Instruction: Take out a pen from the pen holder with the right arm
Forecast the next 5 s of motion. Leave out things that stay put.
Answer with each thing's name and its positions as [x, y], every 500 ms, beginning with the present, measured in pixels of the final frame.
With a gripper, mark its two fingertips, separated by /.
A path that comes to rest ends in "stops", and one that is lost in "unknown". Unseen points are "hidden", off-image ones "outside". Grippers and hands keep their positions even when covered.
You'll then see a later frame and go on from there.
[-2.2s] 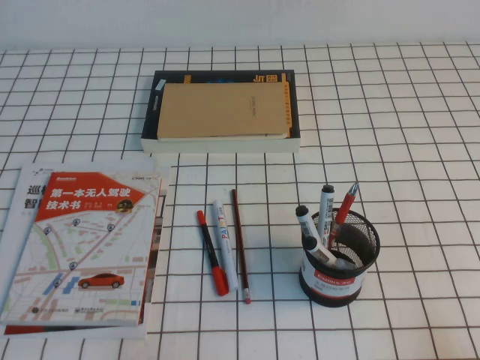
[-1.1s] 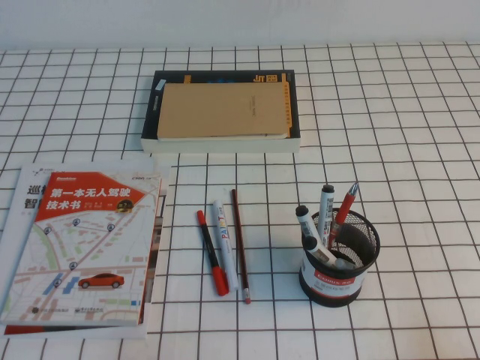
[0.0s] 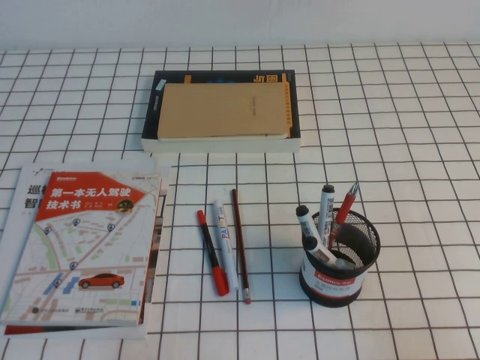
black robot gripper: outside [461, 268]/[461, 252] [399, 267]/[405, 252] [325, 275]/[341, 259] [355, 311]/[382, 281] [340, 293]/[368, 267] [330, 282]/[358, 259] [329, 279]/[355, 258] [328, 276]/[351, 257] [326, 273]/[348, 255] [325, 270]/[346, 252]

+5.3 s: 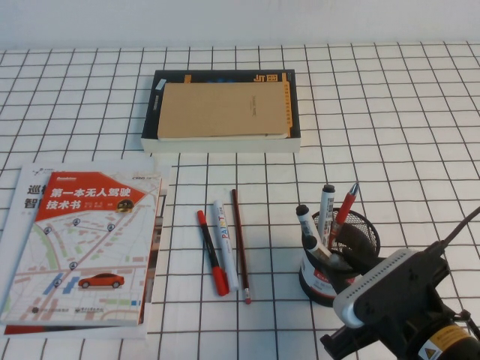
silver gray pen: [336, 264] [334, 259] [341, 247] [323, 223] [263, 243] [211, 268] [199, 261] stops
black robot gripper: [325, 268]/[344, 250] [327, 258]/[342, 246] [338, 237]/[354, 229] [324, 207]/[346, 197] [254, 212]/[274, 200] [188, 223]/[204, 215] [177, 222]/[191, 218] [183, 223]/[199, 217] [180, 185]/[199, 177] [257, 160]/[278, 157] [380, 241]/[384, 211]

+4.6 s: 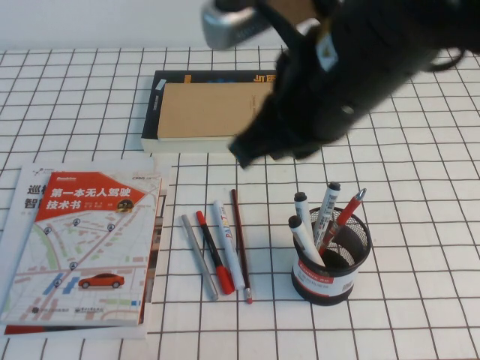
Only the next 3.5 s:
black robot gripper: [276, 157]/[299, 156] [380, 241]/[384, 211] outside outside outside outside outside outside

